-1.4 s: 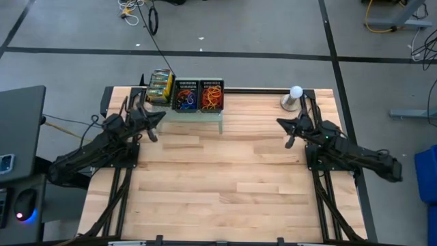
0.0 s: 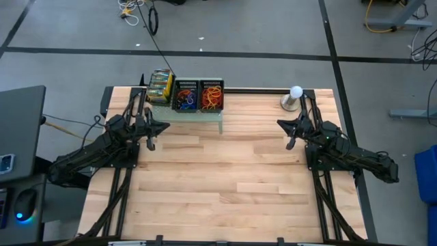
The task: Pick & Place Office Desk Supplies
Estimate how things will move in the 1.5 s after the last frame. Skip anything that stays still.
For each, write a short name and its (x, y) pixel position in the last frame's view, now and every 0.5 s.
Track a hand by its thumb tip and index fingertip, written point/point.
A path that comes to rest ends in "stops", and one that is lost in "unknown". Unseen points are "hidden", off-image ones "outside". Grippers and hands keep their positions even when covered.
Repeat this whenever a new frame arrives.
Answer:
human hand: outside (0, 213)/(8, 201) (2, 219)/(16, 199) (3, 223)/(16, 200)

